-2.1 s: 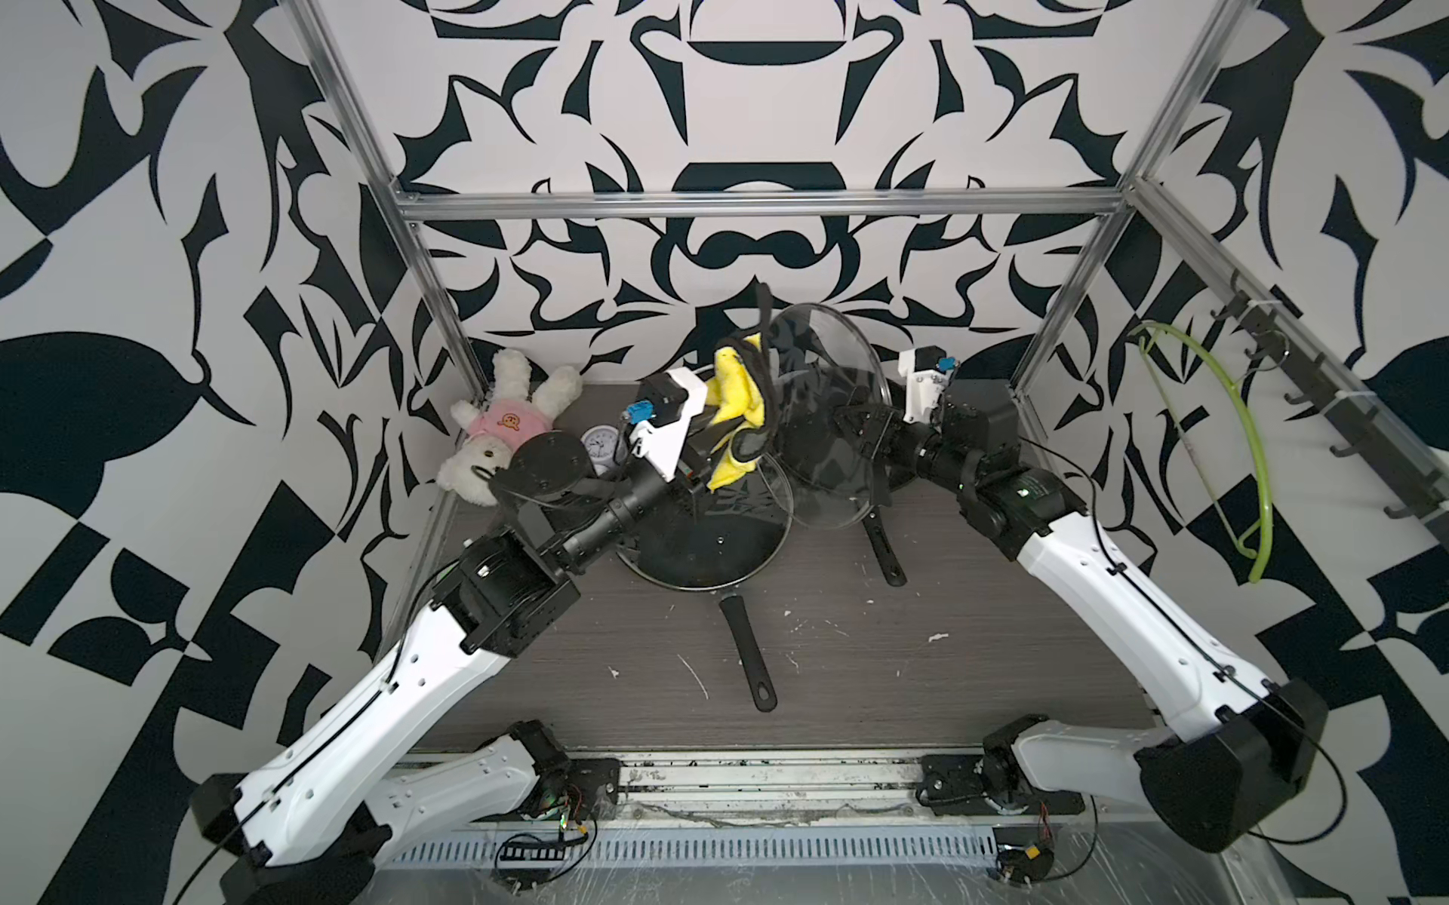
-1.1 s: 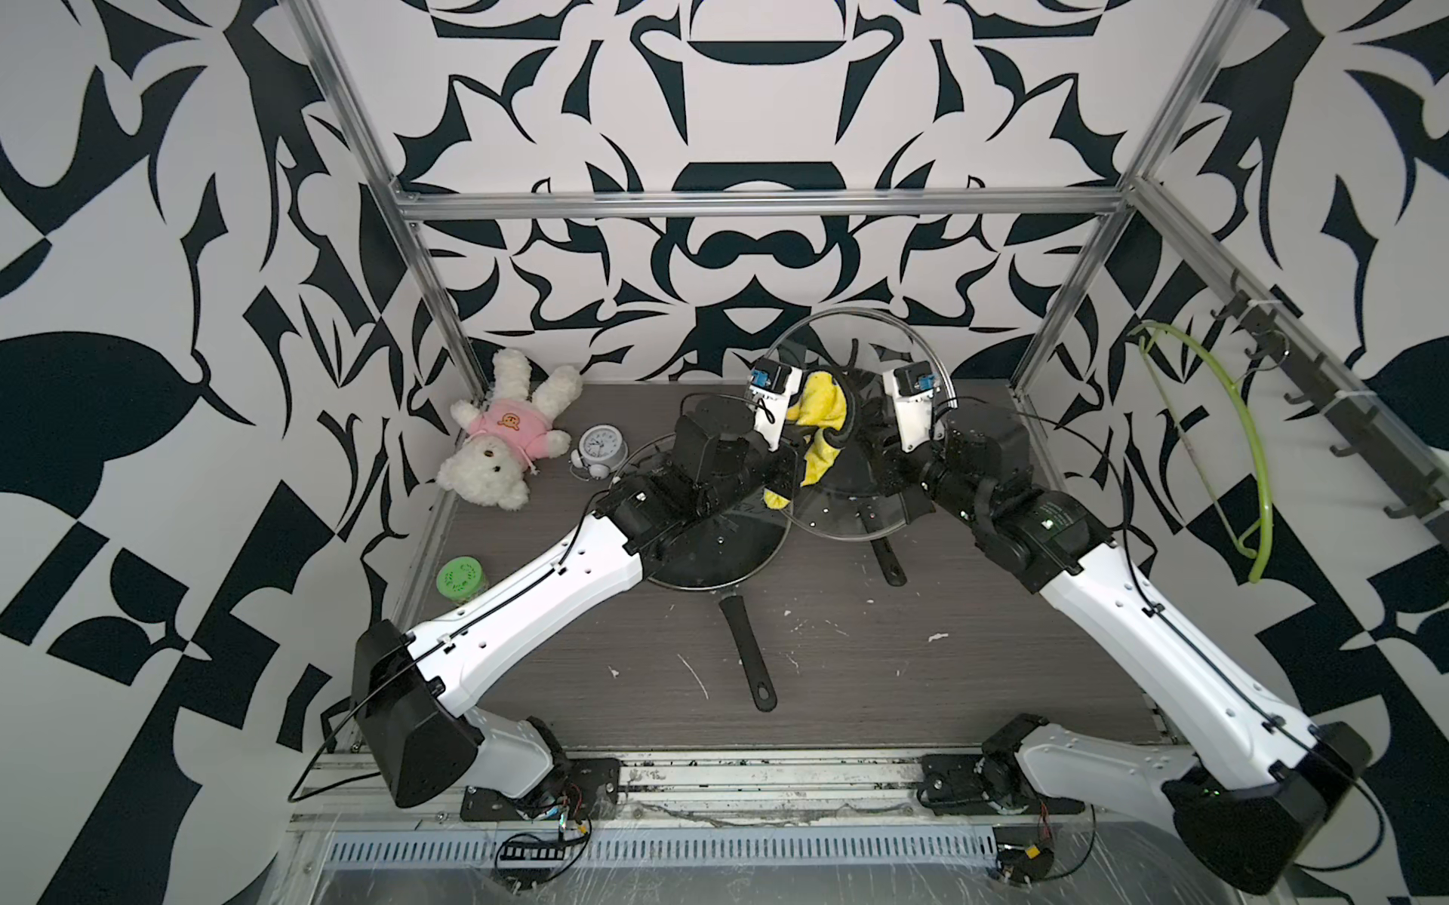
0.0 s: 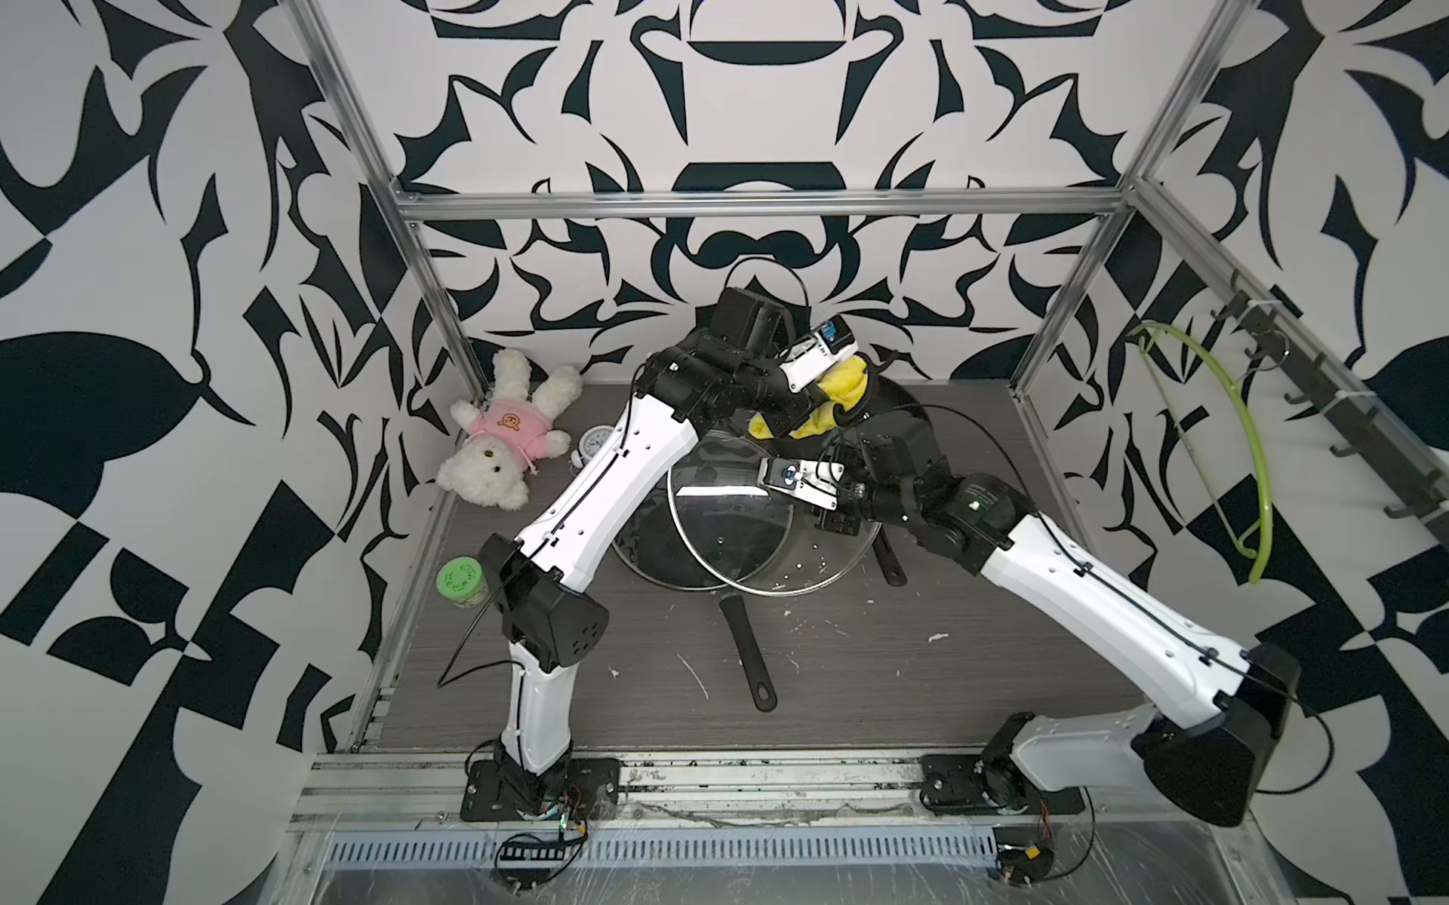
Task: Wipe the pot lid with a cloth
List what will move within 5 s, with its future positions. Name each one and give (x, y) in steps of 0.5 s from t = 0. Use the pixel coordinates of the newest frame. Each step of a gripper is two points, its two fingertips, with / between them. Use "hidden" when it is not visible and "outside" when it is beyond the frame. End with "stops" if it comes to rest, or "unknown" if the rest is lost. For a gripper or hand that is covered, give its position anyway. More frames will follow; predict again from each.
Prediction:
glass pot lid: (772, 505) (784, 482) (811, 442) (835, 395) (833, 367) (812, 404) (775, 480) (760, 516) (777, 455) (803, 400) (810, 352)
yellow cloth: (822, 398) (804, 389) (772, 378) (779, 423) (793, 445) (768, 410) (779, 392) (804, 410) (765, 371) (733, 395) (749, 415)
left gripper: (831, 398)/(826, 412) (812, 389)/(813, 402) (776, 376)/(785, 385) (775, 418)/(789, 422) (786, 437)/(799, 442) (767, 403)/(779, 411) (786, 390)/(791, 402) (809, 411)/(810, 424) (763, 369)/(774, 378) (730, 389)/(743, 396) (742, 408)/(756, 415)
right gripper: (790, 495)/(788, 514) (796, 480)/(791, 498) (817, 446)/(808, 464) (833, 402)/(826, 422) (828, 373)/(823, 395) (817, 408)/(811, 429) (792, 480)/(785, 498) (776, 512)/(772, 530) (788, 459)/(779, 477) (806, 405)/(798, 425) (809, 360)/(804, 383)

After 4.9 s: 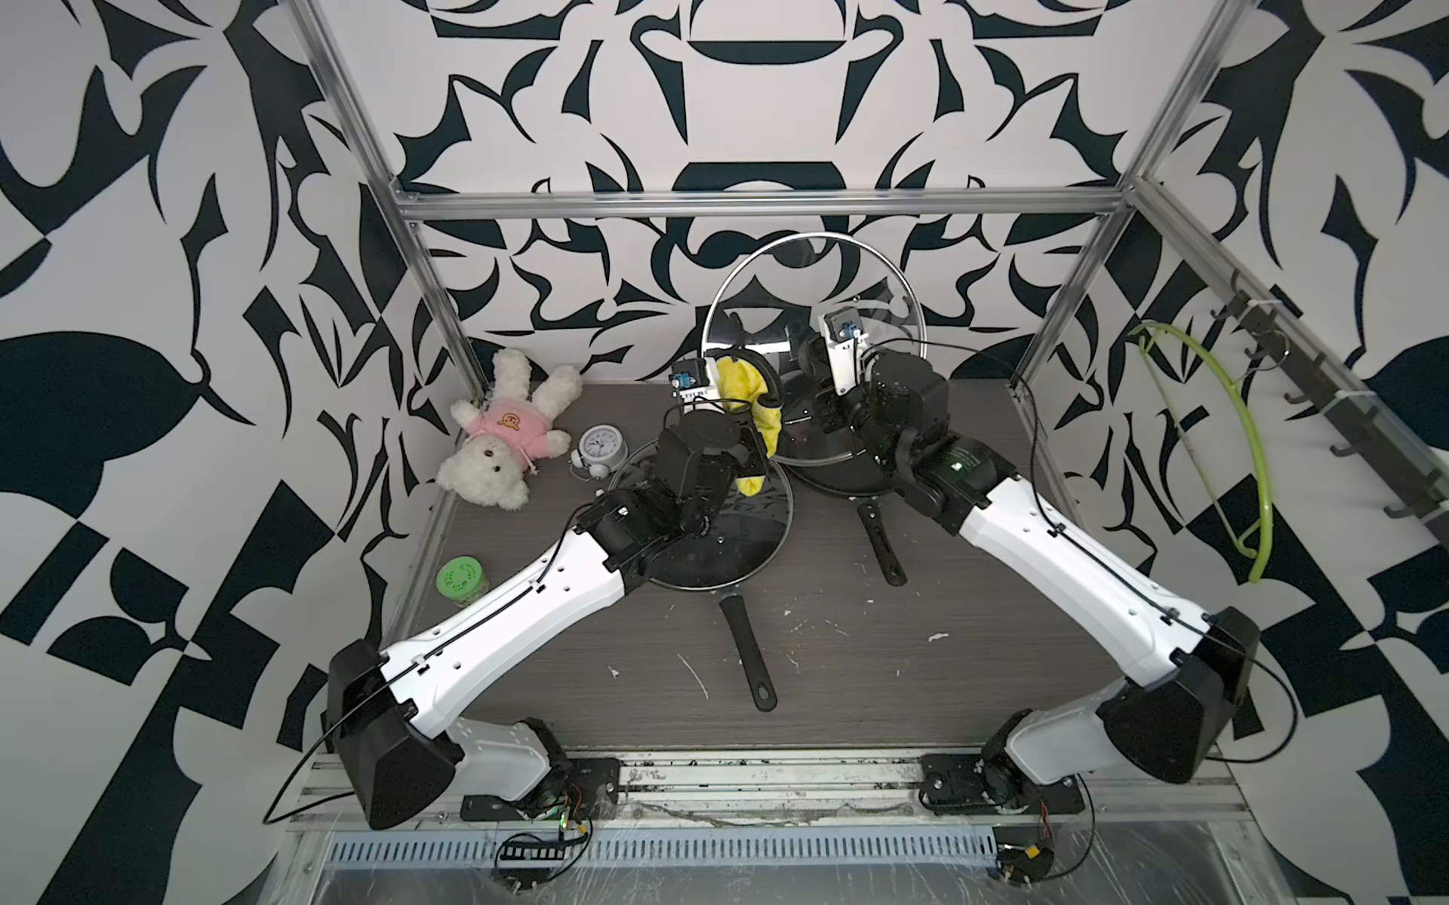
glass pot lid: (813, 348) (797, 364) (782, 379) (761, 423) (747, 442) (741, 451) (768, 445) (794, 438) (874, 417) (931, 406) (930, 414)
yellow cloth: (749, 419) (748, 400) (747, 382) (754, 364) (768, 373) (761, 382) (741, 390) (722, 399) (772, 456) (815, 519) (822, 569)
left gripper: (743, 412)/(756, 419) (742, 395)/(755, 402) (741, 379)/(754, 386) (758, 367)/(768, 378) (772, 375)/(779, 386) (761, 380)/(770, 391) (739, 389)/(749, 399) (718, 399)/(729, 408) (768, 453)/(778, 464) (813, 514)/(820, 526) (825, 562)/(827, 578)
right gripper: (811, 357)/(806, 380) (801, 371)/(795, 393) (791, 385)/(785, 405) (779, 425)/(770, 443) (767, 444)/(758, 462) (760, 455)/(751, 473) (780, 447)/(771, 465) (800, 438)/(791, 456) (868, 419)/(865, 439) (919, 409)/(919, 432) (924, 419)/(924, 441)

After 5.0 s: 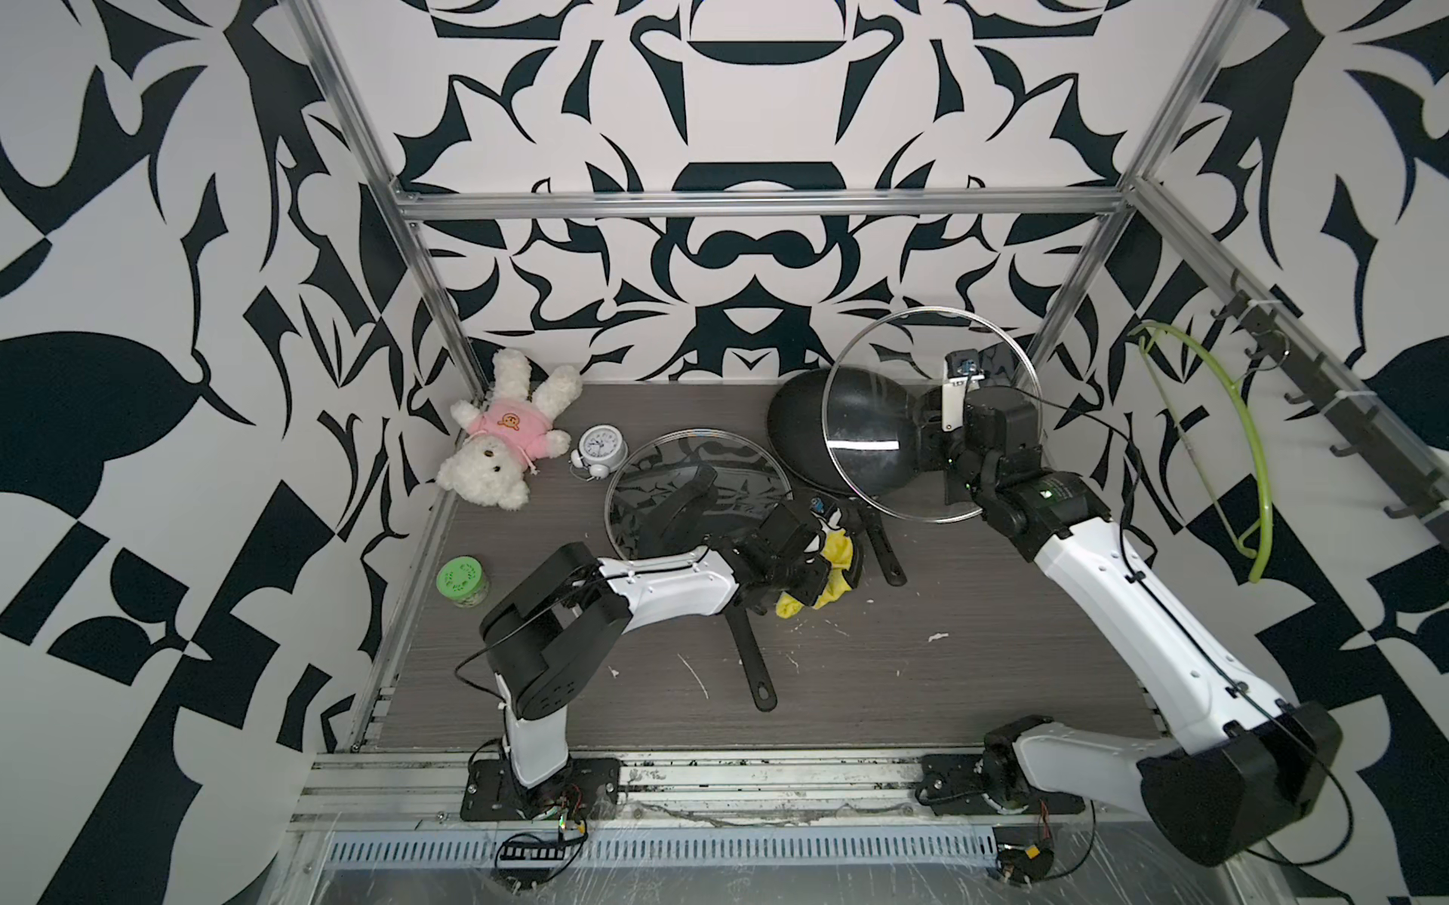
glass pot lid: (931, 414) (928, 416) (890, 412) (868, 418) (855, 427) stops
left gripper: (824, 561)/(826, 577) (840, 568)/(833, 600) (844, 554)/(831, 593) (780, 548)/(769, 584) (735, 542)/(727, 576) (727, 541)/(720, 575) (727, 539)/(720, 573) (698, 521)/(694, 550) (627, 489)/(627, 512) (608, 525)/(608, 547) (609, 538)/(609, 560)
right gripper: (924, 419)/(924, 441) (921, 421)/(921, 443) (890, 403)/(892, 423) (862, 401)/(869, 418) (846, 404)/(855, 420) (843, 403)/(852, 419) (840, 403)/(849, 419) (852, 397)/(863, 425) (878, 419)/(880, 448) (906, 510)/(906, 537) (912, 516)/(912, 543)

